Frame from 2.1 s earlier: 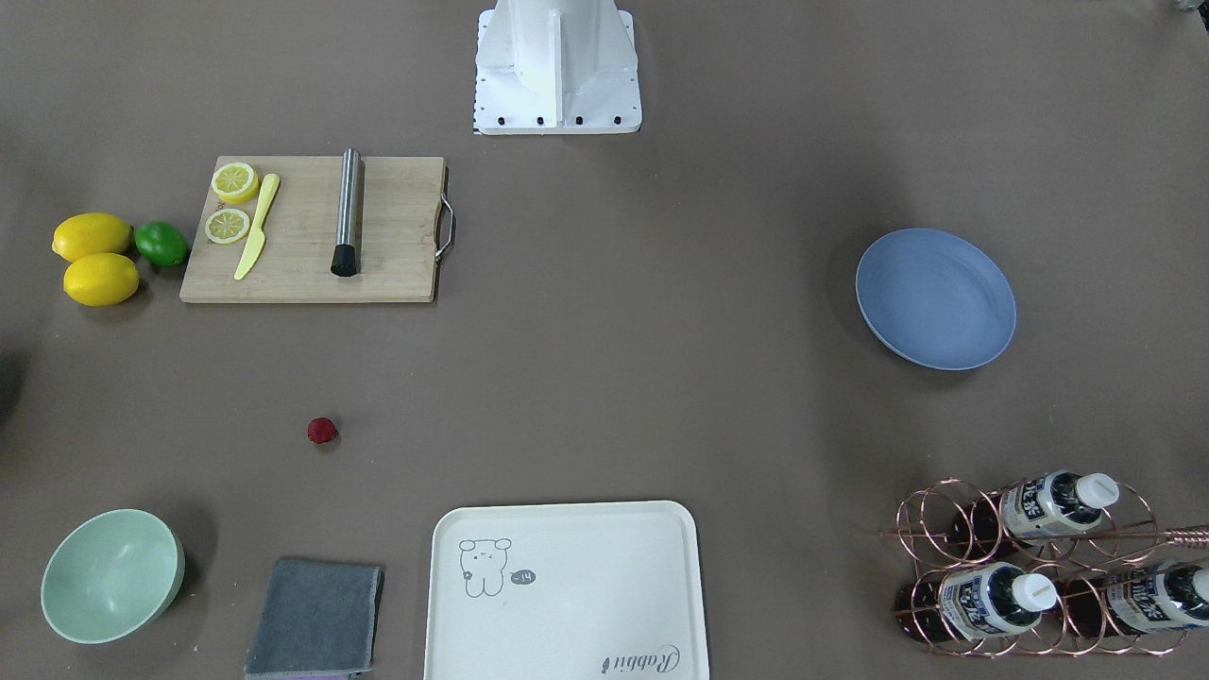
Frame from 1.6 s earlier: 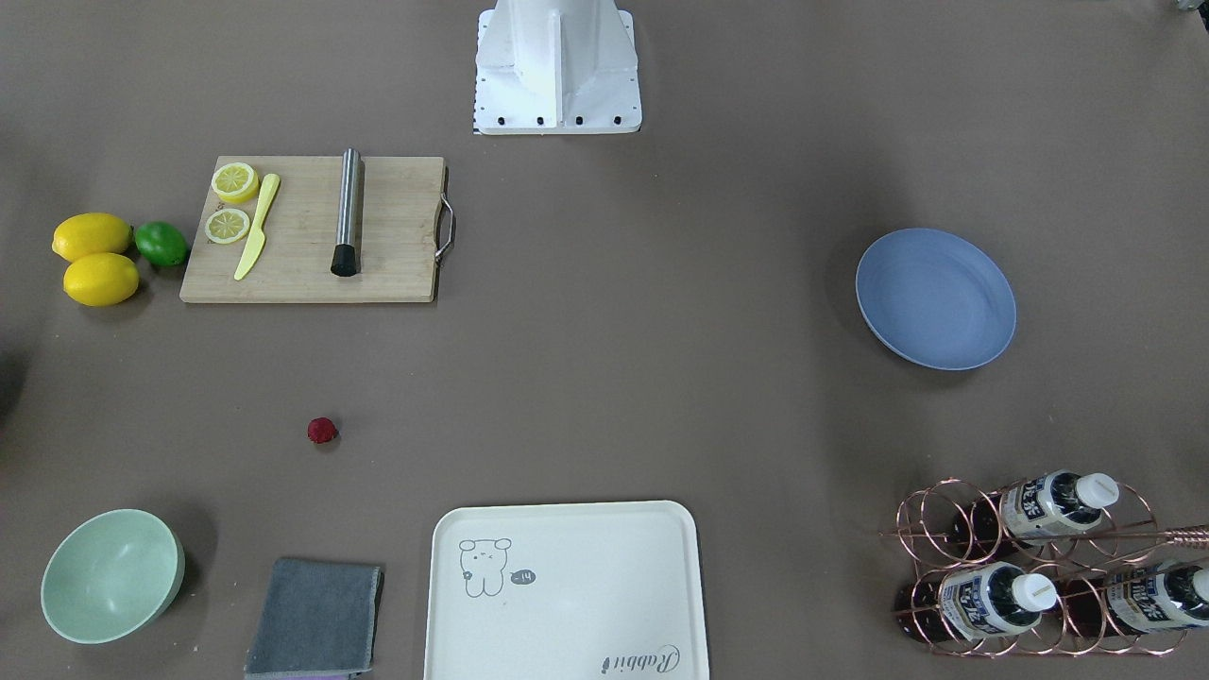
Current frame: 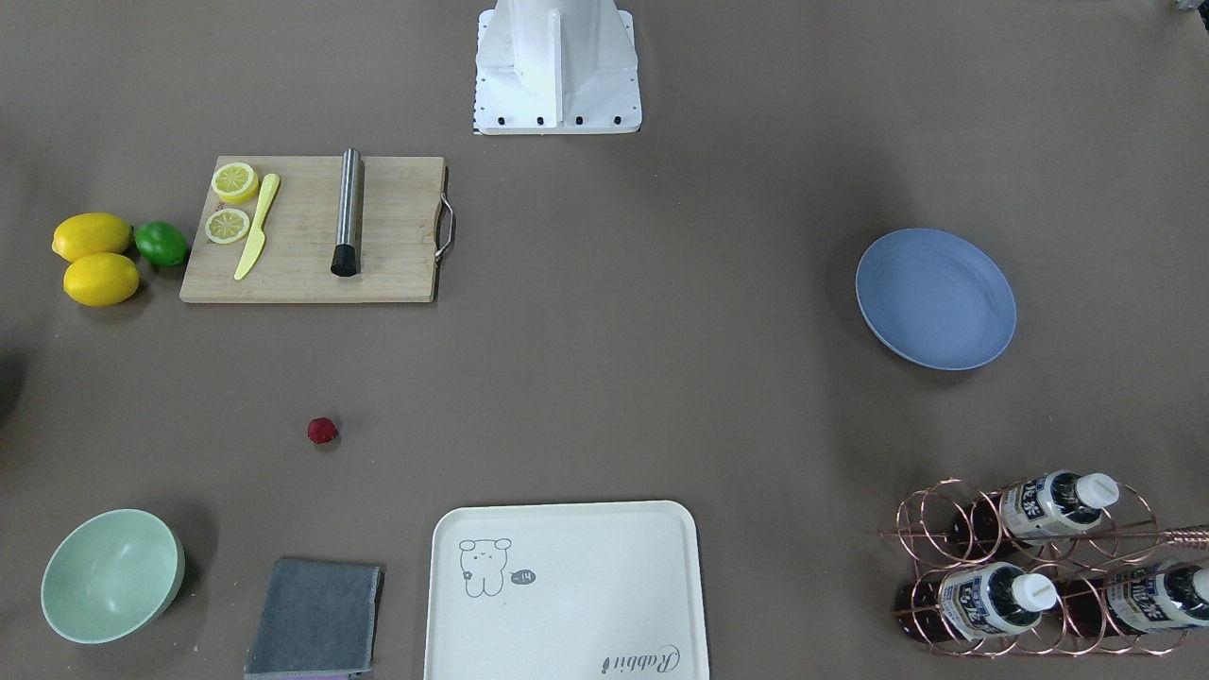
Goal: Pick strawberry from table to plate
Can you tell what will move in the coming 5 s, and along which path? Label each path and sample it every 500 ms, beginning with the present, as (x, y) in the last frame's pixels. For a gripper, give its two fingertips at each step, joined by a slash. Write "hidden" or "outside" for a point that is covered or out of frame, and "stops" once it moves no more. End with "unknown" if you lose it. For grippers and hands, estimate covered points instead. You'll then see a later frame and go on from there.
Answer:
robot's left gripper: outside outside outside outside outside outside/(1167, 294) (1173, 324)/(1103, 303) (1096, 334)/(1038, 313) (1036, 338)/(982, 320) (1024, 336)/(980, 321) (1006, 333)/(983, 325)

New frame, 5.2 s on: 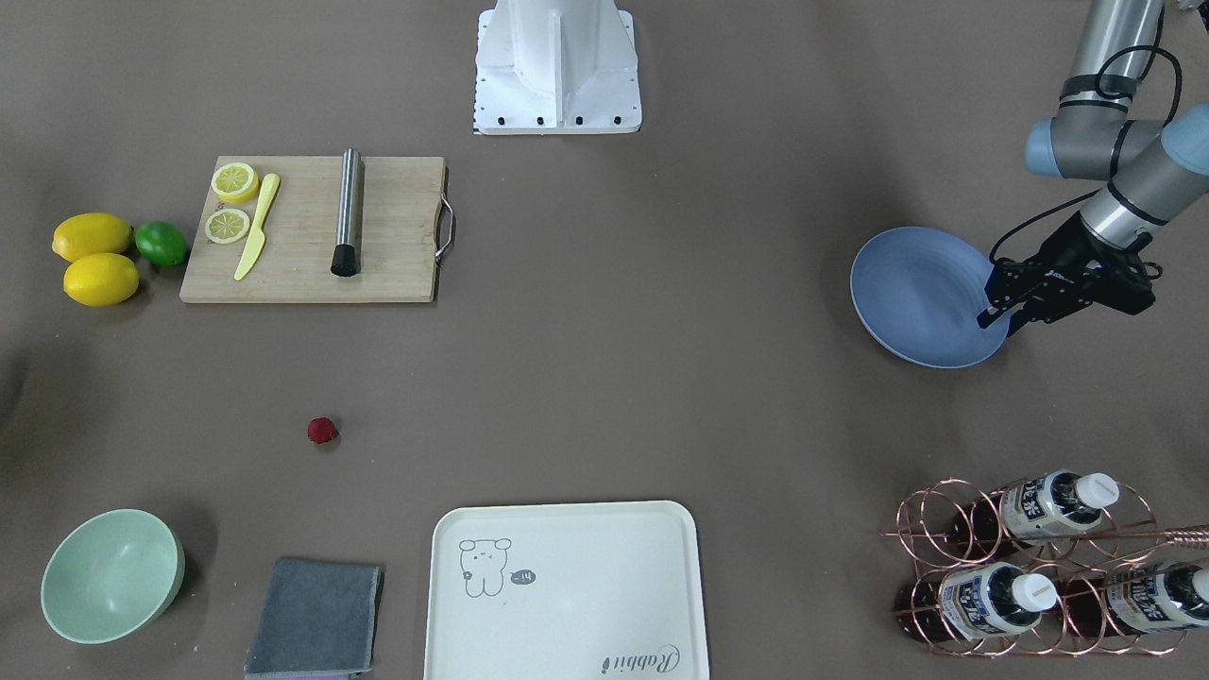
blue plate: (931, 297) (906, 292) (881, 286) (829, 301) (756, 309) (662, 292) (568, 274) (548, 275) (546, 282) stops
robot's left gripper: (1003, 332)/(981, 324) (981, 320)/(977, 319) (954, 300)/(952, 299) (916, 323)/(915, 322) (839, 311)/(837, 311) (697, 287)/(695, 287) (635, 262)/(633, 262) (622, 271)/(620, 271) (635, 275)/(617, 275) (680, 280)/(622, 278) (740, 303)/(677, 293)
robot's right gripper: outside outside outside outside (62, 335)/outside (171, 380)/(91, 389) (232, 385)/(157, 390) (257, 379)/(184, 383) (264, 381)/(191, 384) (287, 389)/(215, 391) (307, 409)/(235, 411)

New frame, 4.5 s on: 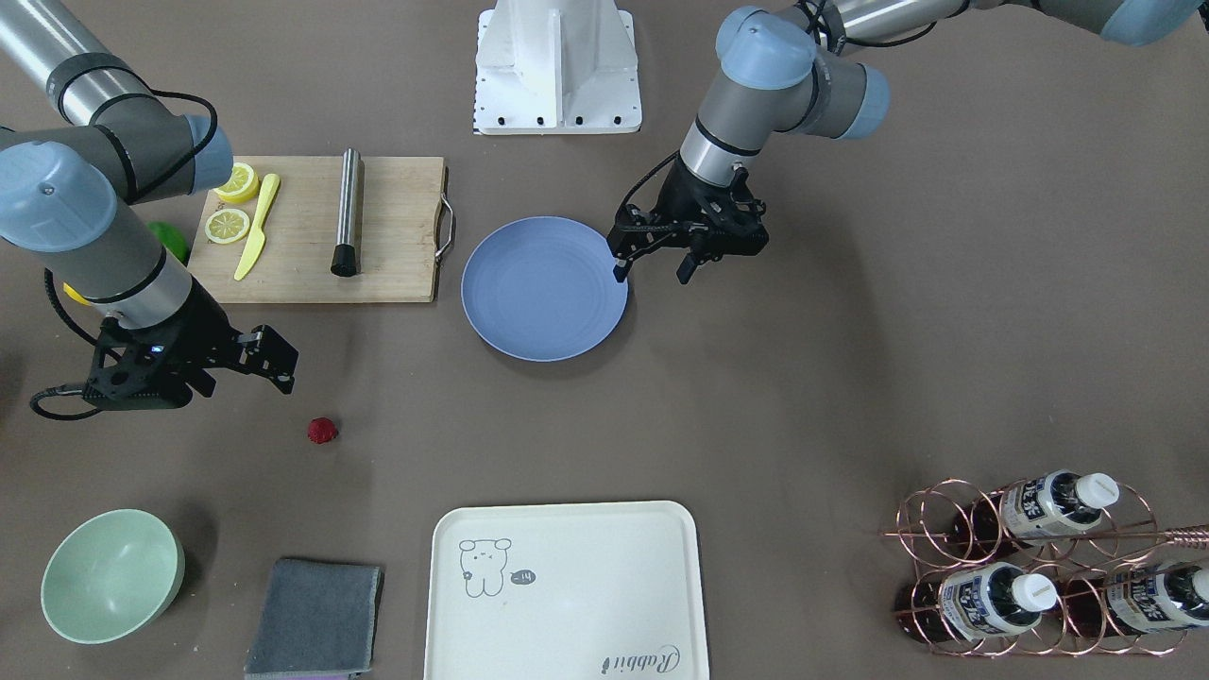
red strawberry: (321, 431) (321, 431) (321, 431) (323, 428) (336, 416) (349, 404) (367, 389) (445, 341) (523, 293) (538, 288) (539, 291)
robot's left gripper: (681, 280)/(623, 278) (741, 304)/(678, 294) (806, 320)/(739, 308) (821, 323)/(754, 312) (825, 325)/(758, 315) (835, 329)/(767, 320) (889, 324)/(820, 309) (982, 326)/(912, 307) (1085, 328)/(1011, 310) (1107, 331)/(1032, 315) (1119, 336)/(1045, 321)
robot's right gripper: (288, 389)/(215, 391) (307, 409)/(236, 412) (327, 421)/(257, 425) (351, 424)/(284, 428) (334, 435)/(305, 436) (339, 440)/(313, 442) (387, 389)/(361, 392) (476, 339)/(451, 341) (548, 294)/(523, 297) (560, 289)/(537, 291) (556, 296)/(533, 298)

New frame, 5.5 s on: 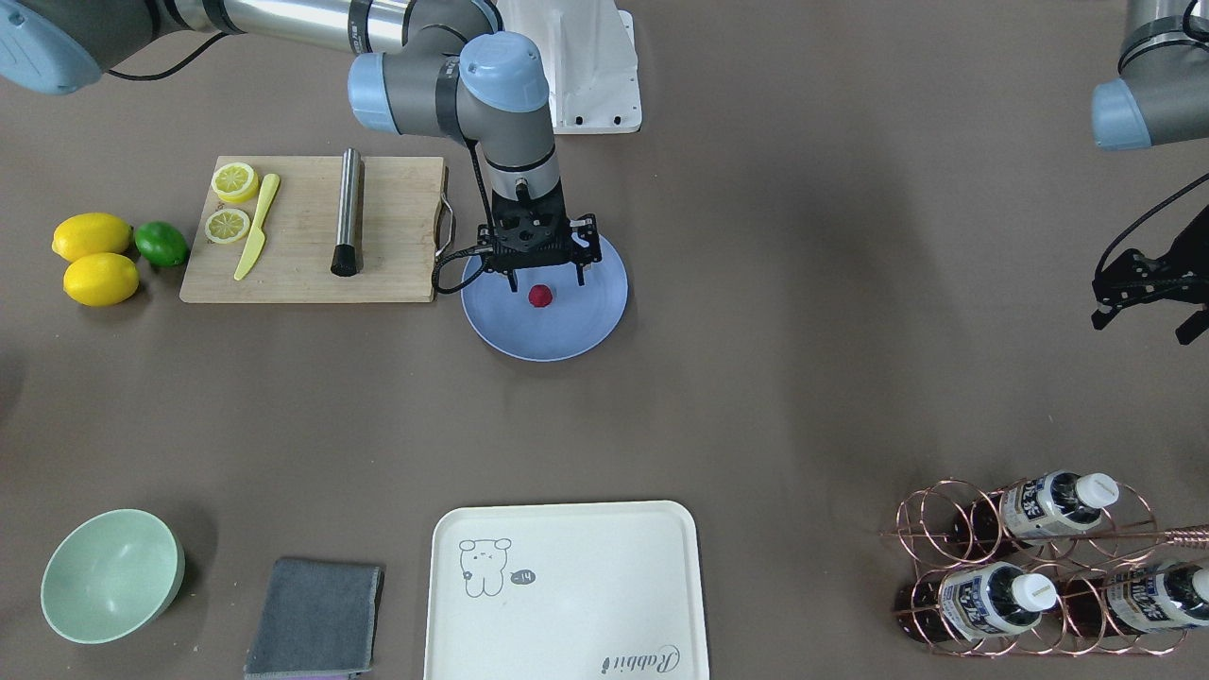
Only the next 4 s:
robot's left gripper: (1178, 339)/(1099, 325) outside/(1160, 318) outside outside outside outside outside stops
robot's right gripper: (578, 285)/(519, 291) (534, 282)/(461, 286) (274, 321)/(185, 329) outside outside outside stops

